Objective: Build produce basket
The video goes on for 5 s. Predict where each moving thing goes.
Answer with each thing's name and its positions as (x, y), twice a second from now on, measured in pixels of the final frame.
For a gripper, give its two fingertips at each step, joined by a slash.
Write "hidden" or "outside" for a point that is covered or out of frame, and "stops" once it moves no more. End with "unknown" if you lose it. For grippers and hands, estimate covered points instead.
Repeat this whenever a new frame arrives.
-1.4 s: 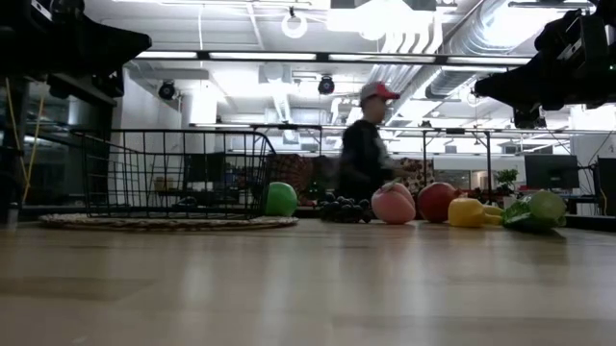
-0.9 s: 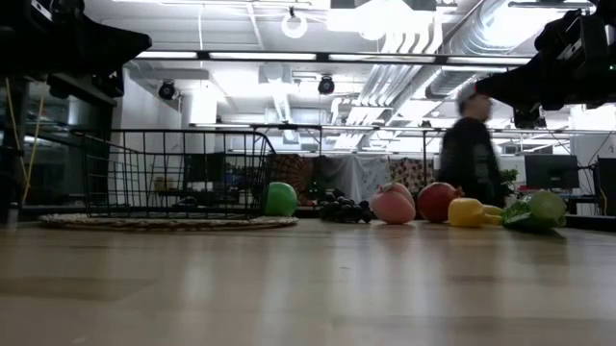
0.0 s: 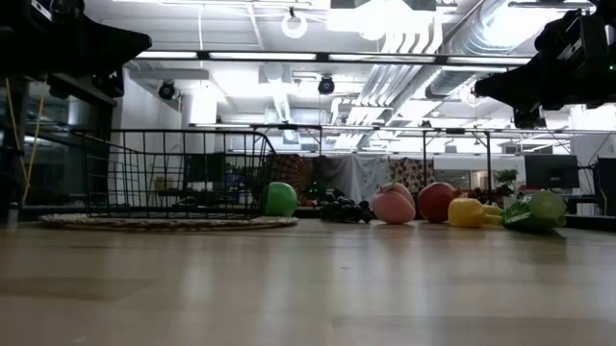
robot's left gripper: (152, 41)/(151, 41) (152, 41)/(151, 41) (152, 41)/(151, 41) (146, 9)/(145, 7) (180, 7)/outside (202, 9)/outside stops
robot's right gripper: (476, 90)/(476, 90) (476, 90)/(476, 90) (476, 90)/(476, 90) (476, 90)/(476, 90) (476, 90)/(476, 90) (476, 90)/(476, 90) (476, 90)/(476, 90) (476, 90)/(476, 90) (476, 90)/(476, 90) (476, 90)/(476, 90) (478, 46)/(478, 46)

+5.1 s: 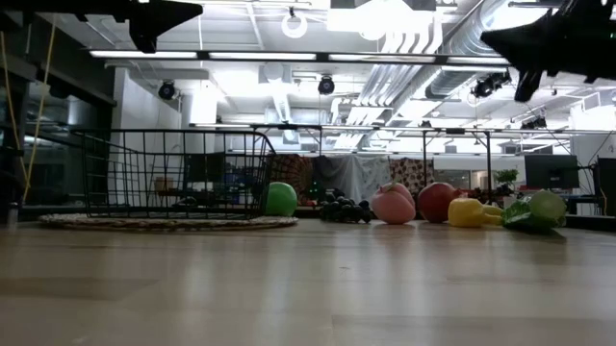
green lettuce: (533, 211) (533, 211) (533, 211) (533, 211) (533, 211) (533, 211) (533, 211) (533, 211) (533, 211) (533, 211) (551, 211)
robot's right gripper: (481, 36)/(480, 36) (459, 56)/(459, 71) (541, 134)/(567, 141) (516, 145)/(548, 152) (507, 142)/(535, 149) (497, 156)/(545, 158) (497, 171)/(547, 167) (496, 191)/(545, 181) (495, 197)/(549, 197) (504, 213)/(561, 217) (514, 225)/(571, 227)

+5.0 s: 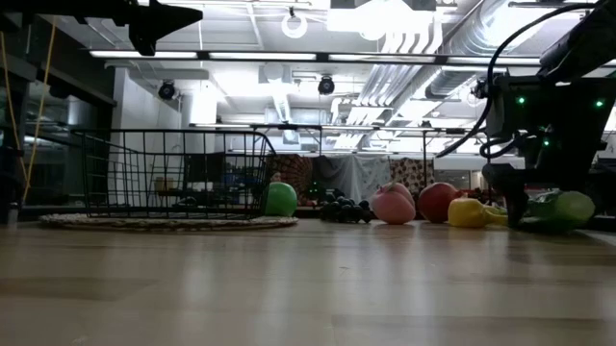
green lettuce: (551, 211) (552, 212) (553, 203) (530, 157) (475, 118) (434, 79) (404, 46) (376, 47) (349, 48) (332, 50) (331, 54)
yellow banana: (491, 215) (491, 215) (494, 215) (499, 215) (504, 216) stops
robot's left gripper: (202, 14)/outside (202, 14)/outside (202, 14)/outside (202, 13)/outside (202, 13)/outside (201, 7)/outside (239, 8)/outside (296, 23)/outside (299, 19)/outside (311, 12)/outside (334, 16)/outside
robot's right gripper: (514, 225)/(571, 227) (515, 227)/(571, 228) (528, 228)/(563, 228) (501, 157)/(523, 157) (429, 100)/(445, 104) (397, 86)/(406, 97) (386, 36)/(387, 54) (337, 11)/(337, 33) (301, 4)/(298, 28) outside/(285, 24) (288, 4)/(284, 30)

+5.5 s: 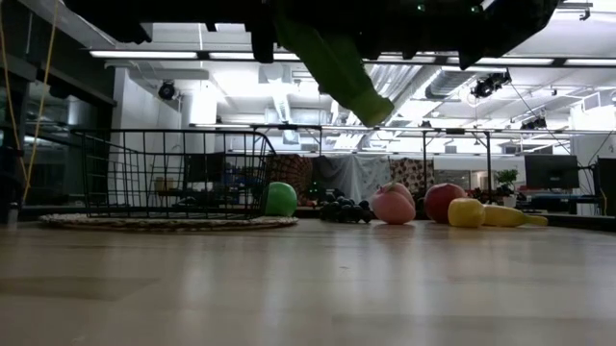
green lettuce: (330, 59) (289, 61) (236, 36) (212, 51) (217, 117) (221, 152) (222, 158) (222, 161) (224, 168) stops
robot's left gripper: (333, 13)/outside (310, 12)/(310, 10) outside (222, 47)/(223, 48) (224, 132)/(224, 133) (224, 164)/(224, 165) (228, 164)/(228, 168) (225, 159)/(225, 170) (236, 139)/(240, 149) (242, 135)/(249, 138) (252, 86)/(261, 77)
robot's right gripper: (287, 12)/(285, 36) (305, 11)/(305, 37) (353, 30)/(355, 47) (362, 26)/(363, 44) (363, 30)/(363, 46) stops

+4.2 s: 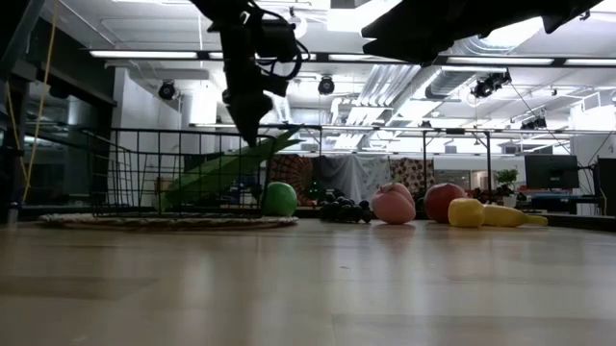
robot's left gripper: (242, 137)/(248, 144) (242, 123)/(250, 122) (266, 50)/(275, 34) (246, 12)/outside (229, 13)/outside (228, 10)/outside stops
robot's right gripper: (363, 33)/(364, 50) (363, 33)/(364, 50) (363, 33)/(364, 50) (365, 37)/(365, 53) (362, 37)/(366, 51) (365, 53)/(371, 64) (404, 76)/(415, 87) (412, 118)/(428, 130) (415, 136)/(434, 147) (426, 156)/(446, 165) (432, 181)/(454, 180)

